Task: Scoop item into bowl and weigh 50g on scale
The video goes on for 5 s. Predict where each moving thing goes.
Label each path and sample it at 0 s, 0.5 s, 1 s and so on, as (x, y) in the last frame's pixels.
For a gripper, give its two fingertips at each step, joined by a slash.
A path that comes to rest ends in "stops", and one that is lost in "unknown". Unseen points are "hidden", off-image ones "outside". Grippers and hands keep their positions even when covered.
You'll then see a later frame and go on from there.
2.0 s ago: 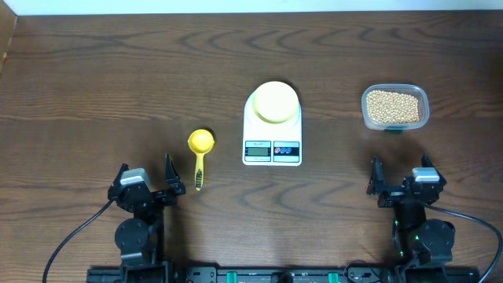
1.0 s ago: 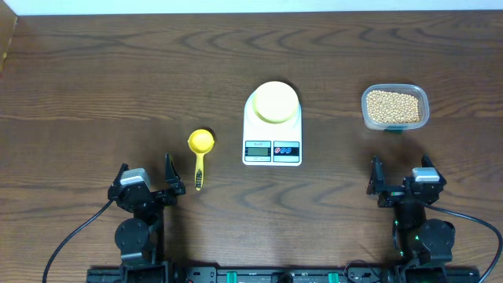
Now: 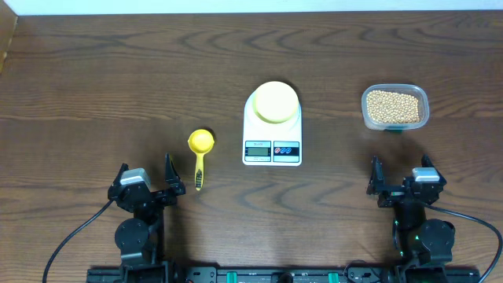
robot's left gripper: (128, 165)/(168, 157) (128, 165)/(168, 157) (128, 159)/(168, 152) (113, 147)/(157, 139) (164, 150)/(200, 149) (149, 173)/(187, 164) (163, 176)/(197, 164) (172, 176)/(204, 163) (181, 170)/(210, 162) (184, 168)/(211, 163) (186, 175)/(212, 171)

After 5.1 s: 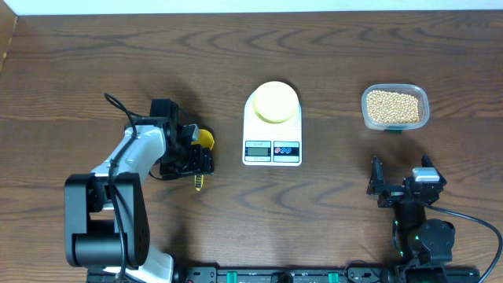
yellow measuring scoop: (200, 153) (200, 153) (200, 153) (199, 154) (199, 154) (201, 153) (202, 152) (204, 151) (209, 136) (213, 122) (220, 102)
robot's left gripper: (186, 174)/(212, 170) (192, 172)/(206, 170) (195, 172)/(208, 171) (196, 173)/(207, 171) (200, 174)/(206, 173) (201, 176)/(206, 175) (211, 176)/(215, 174) (212, 168)/(213, 168) (213, 168)/(214, 167) (213, 139)/(214, 139) (223, 113)/(224, 112)

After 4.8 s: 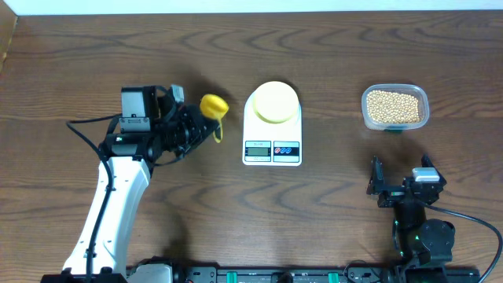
yellow measuring scoop: (215, 113) (228, 86) (232, 73) (233, 68) (233, 66) (233, 65) (233, 65) (233, 65) (249, 70) (271, 66) (287, 57)
robot's left gripper: (218, 122)/(218, 121) (228, 98)/(228, 97) (229, 89)/(229, 88) (229, 81)/(230, 81) (229, 81)/(229, 80) (229, 81)/(229, 80) (229, 81)/(229, 80) (229, 81)/(229, 80) (242, 85)/(242, 84) (274, 86)/(274, 85) (287, 74)/(287, 73)
robot's right gripper: (376, 158)/(421, 157) (376, 158)/(421, 156) (361, 160)/(402, 148) (367, 159)/(407, 157) (370, 159)/(410, 159) (371, 156)/(411, 157) (373, 148)/(414, 145) (373, 150)/(412, 137) (356, 161)/(384, 142) (349, 129)/(382, 123) (333, 107)/(345, 111)

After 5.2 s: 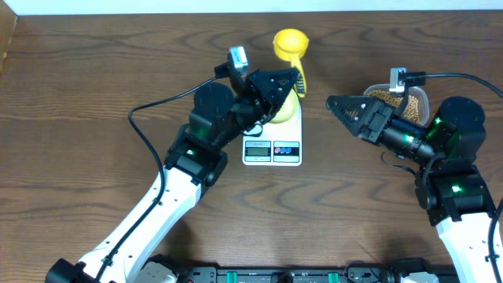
yellow measuring scoop: (293, 54) (303, 58) (312, 62) (321, 66) (321, 65) (321, 64) (321, 63) (319, 65) (310, 70) (309, 76) (306, 82)
robot's left gripper: (298, 71)/(298, 70) (318, 81)/(318, 80) (325, 85)/(326, 84) (325, 86)/(326, 85) (323, 83)/(324, 82) (322, 82)/(322, 81) (324, 84)/(324, 83) (318, 90)/(331, 78) (309, 84)/(322, 75) (297, 76)/(307, 69) (290, 78)/(300, 71)
robot's right gripper: (328, 100)/(336, 107) (325, 96)/(327, 107) (324, 96)/(324, 103) (325, 96)/(325, 101) (325, 96)/(325, 102) (325, 97)/(325, 101) (325, 98)/(325, 98) (326, 98)/(326, 98) (320, 107)/(320, 107) (321, 115)/(321, 115) (318, 119)/(318, 119)

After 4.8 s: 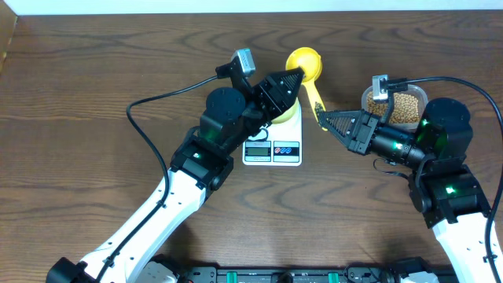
yellow measuring scoop: (307, 77) (304, 89) (305, 88) (303, 87) (303, 87) (303, 82) (301, 82) (304, 85) (309, 87) (313, 89) (323, 91)
robot's left gripper: (291, 78)/(301, 71) (289, 76)/(298, 70) (291, 75)/(296, 71) (289, 75)/(293, 72) (290, 74)/(291, 73) (292, 72)/(292, 71) (291, 76)/(291, 75) (295, 79)/(295, 78) (303, 85)/(304, 84) (303, 85)/(304, 84) (298, 93)/(309, 75)
robot's right gripper: (321, 116)/(321, 116) (320, 127)/(320, 127) (321, 126)/(321, 126) (317, 126)/(317, 126) (320, 125)/(320, 124) (310, 122)/(330, 114) (316, 116)/(323, 113) (317, 114)/(324, 112) (318, 113)/(324, 111) (323, 110)/(323, 110) (331, 107)/(331, 107)

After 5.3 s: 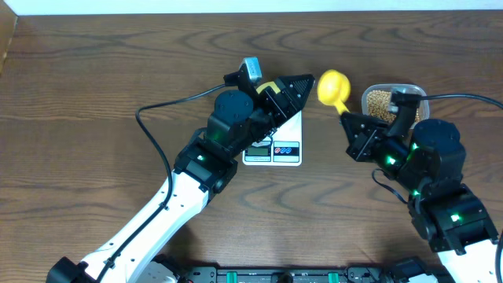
yellow measuring scoop: (336, 95) (391, 108) (391, 115) (397, 112) (403, 108) (409, 105) stops
robot's left gripper: (293, 94)/(311, 79) (245, 113)/(269, 110) (226, 128)/(246, 126) (260, 157)/(261, 157) (273, 160)/(274, 161) (263, 152)/(264, 153) (258, 155)/(259, 155) (274, 163)/(275, 163) (278, 155)/(279, 155) stops
robot's right gripper: (346, 116)/(346, 116) (394, 126)/(394, 126) (396, 126)/(396, 126) (403, 121)/(403, 121) (404, 115)/(404, 115) (412, 115)/(412, 115) stops

